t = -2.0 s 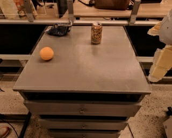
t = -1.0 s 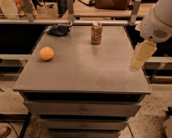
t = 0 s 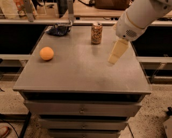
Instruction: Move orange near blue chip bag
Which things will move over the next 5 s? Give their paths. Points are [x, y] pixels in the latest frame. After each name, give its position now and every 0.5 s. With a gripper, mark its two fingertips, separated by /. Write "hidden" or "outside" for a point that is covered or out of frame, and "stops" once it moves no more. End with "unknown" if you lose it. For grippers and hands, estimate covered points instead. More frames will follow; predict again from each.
robot gripper: [109, 65]/[113, 27] [96, 69]/[99, 34] [86, 72]/[89, 36] [79, 74]/[83, 37] [66, 72]/[72, 34] [64, 71]/[70, 33] [59, 70]/[66, 34] [55, 70]/[65, 38] [51, 70]/[63, 42] [45, 68]/[60, 42] [40, 66]/[56, 42]

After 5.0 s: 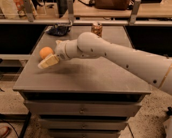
orange: [47, 53] [47, 53] [46, 53] [46, 54] [46, 53] [47, 50] [51, 47] [54, 43] [57, 39] [58, 36] [60, 34]
robot gripper: [40, 66]/[56, 42] [40, 64]/[54, 43] [40, 58]/[48, 47] [40, 58]/[48, 48] [40, 57]/[48, 47] [41, 55]/[49, 45] [45, 50]/[52, 41] [48, 46]/[56, 38] [51, 42]/[59, 34] [52, 38]/[60, 31] [54, 37]/[62, 30]

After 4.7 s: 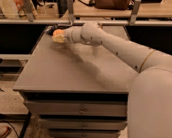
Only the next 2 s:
orange: [59, 35] [60, 34] [61, 35] [62, 35] [62, 36]
robot gripper: [53, 37]/[61, 30] [54, 37]/[62, 30] [55, 37]/[63, 31] [54, 39]/[65, 30] [51, 43]/[68, 28]

